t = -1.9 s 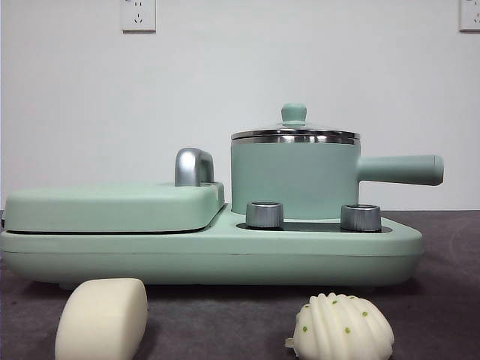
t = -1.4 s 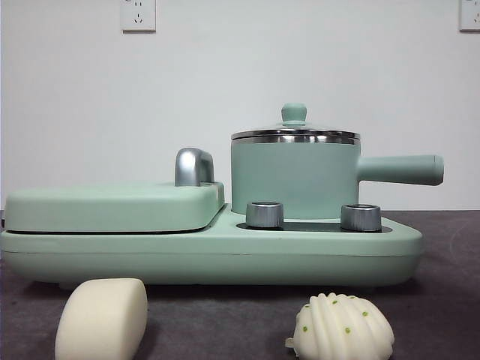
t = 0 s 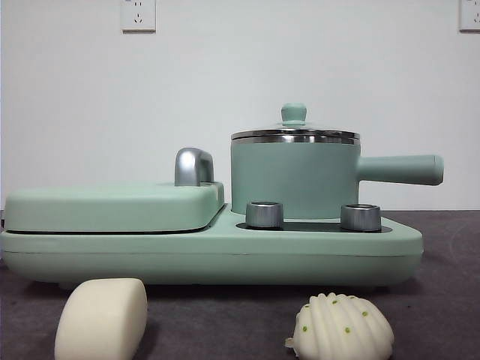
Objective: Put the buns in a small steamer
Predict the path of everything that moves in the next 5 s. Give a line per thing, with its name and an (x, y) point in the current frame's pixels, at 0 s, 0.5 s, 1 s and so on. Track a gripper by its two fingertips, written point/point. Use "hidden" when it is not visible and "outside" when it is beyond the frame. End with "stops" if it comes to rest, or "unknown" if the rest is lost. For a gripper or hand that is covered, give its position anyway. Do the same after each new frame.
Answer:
left gripper: outside outside outside outside outside (115, 10)/(131, 3) (189, 31)/(208, 20) (250, 60)/(271, 52) (281, 93)/(303, 85) (291, 113)/(313, 107) (293, 119)/(311, 113)

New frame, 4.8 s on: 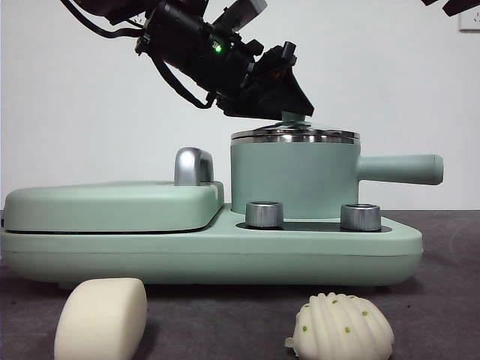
glass lid with green knob: (295, 128) (295, 128) (289, 115) (252, 82) (176, 52) (84, 42) (51, 35) stops
plain white steamed bun: (101, 322) (101, 322) (101, 322) (101, 322) (101, 322) (101, 322) (101, 322) (101, 322) (101, 322) (107, 307) (157, 165)
left gripper: (291, 119)/(313, 112) (295, 118)/(309, 114) (289, 102)/(304, 97) (252, 63)/(268, 57) (175, 27)/(191, 20) (79, 13)/(95, 6) (45, 4)/(62, 1) stops
right gripper: (425, 4)/(446, 13) (425, 4)/(446, 13) (425, 4)/(446, 13) (420, 2)/(441, 12) (382, 4)/(402, 15) (293, 17)/(312, 38) (189, 108)/(218, 118) (87, 231)/(143, 211) (75, 317)/(129, 290) (93, 326)/(139, 294) (142, 159)/(194, 163)

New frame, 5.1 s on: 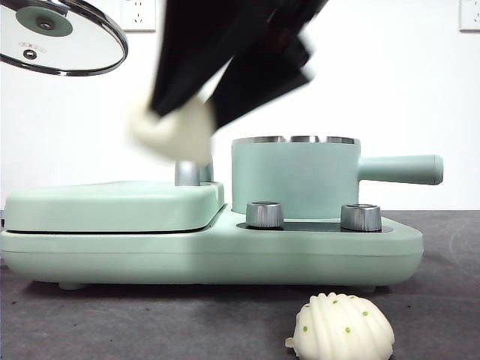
plain white steamed bun: (172, 125) (287, 35) (290, 85) hidden hidden hidden hidden hidden hidden hidden hidden
right gripper: (156, 111)/(210, 126) (270, 16)/(319, 38) (277, 76)/(313, 84) (268, 117)/(300, 123) (269, 154)/(299, 157) (259, 158)/(293, 161) (254, 102)/(290, 107) (243, 30)/(284, 45) (279, 106)/(313, 115) (310, 212)/(342, 204) (333, 320)/(368, 293)

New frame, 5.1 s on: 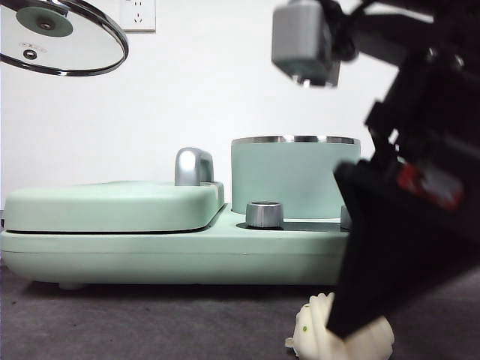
glass lid with green knob: (49, 34) (49, 34) (49, 34) (49, 34) (49, 34) (49, 34) (49, 34) (49, 34) (49, 36) (50, 39) (89, 45)
ridged bun with green specks: (342, 330) (343, 324) (363, 105) (329, 22) (307, 73) (302, 121) hidden hidden hidden hidden hidden
left gripper: (43, 2)/(60, 0) (43, 2)/(60, 0) (43, 2)/(60, 0) (43, 3)/(60, 0) (43, 3)/(60, 0) (43, 3)/(60, 0) (43, 3)/(60, 0) (43, 3)/(60, 0) (43, 4)/(59, 0) (44, 7)/(61, 1) (87, 17)/(104, 10)
right gripper: (336, 334)/(371, 304) (341, 354)/(372, 321) (347, 105)/(400, 103) (312, 13)/(361, 24) (292, 70)/(331, 75) (288, 137)/(326, 139) (286, 135)/(326, 140) (276, 56)/(317, 62) (283, 13)/(325, 21) (334, 51)/(378, 61) (399, 54)/(438, 63)

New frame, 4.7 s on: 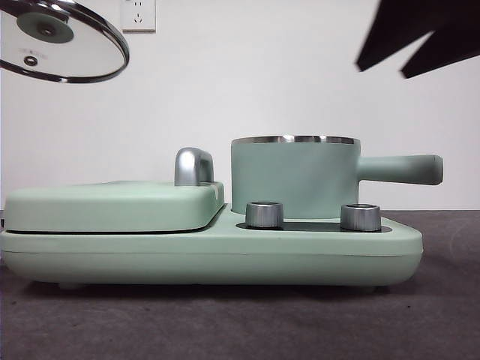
glass lid with green knob: (51, 40) (113, 48) (189, 69) (257, 92) (284, 109) (291, 120) (293, 125) (295, 128) stops
left gripper: (45, 8)/(62, 2) (114, 22)/(131, 15) (191, 47)/(207, 40) (256, 74)/(271, 68) (282, 94)/(297, 88) (290, 106)/(304, 100) (293, 114)/(307, 108) (295, 119)/(310, 115) (290, 115)/(308, 110) (261, 90)/(290, 82) (186, 47)/(215, 31)
right gripper: (360, 68)/(404, 76) (424, 45)/(459, 55) (457, 42)/(478, 52) (467, 50)/(478, 60) (469, 52)/(478, 63) (469, 52)/(478, 63) (469, 52)/(478, 63) (469, 52)/(478, 63) (469, 52)/(478, 63) (469, 52)/(478, 62) (453, 51)/(472, 62)

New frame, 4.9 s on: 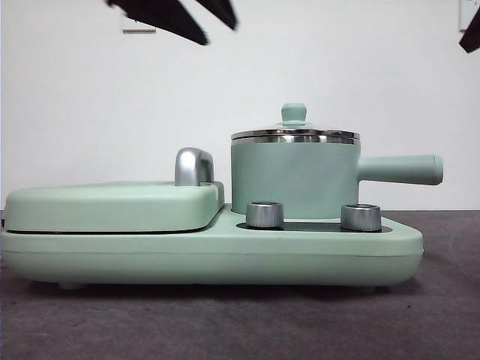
left gripper: (206, 43)/(235, 27) (107, 65)/(139, 47) (34, 79)/(69, 60) (23, 76)/(47, 61) (29, 74)/(35, 67) (26, 78)/(32, 70) outside outside outside outside outside
right gripper: (464, 49)/(478, 60) (410, 57)/(442, 69) (363, 62)/(407, 75) (352, 64)/(382, 75) (365, 67)/(372, 71) (365, 67)/(371, 71) (365, 67)/(371, 71) (365, 67)/(371, 71) (365, 67)/(371, 71) (365, 67)/(372, 71) (378, 60)/(385, 64)

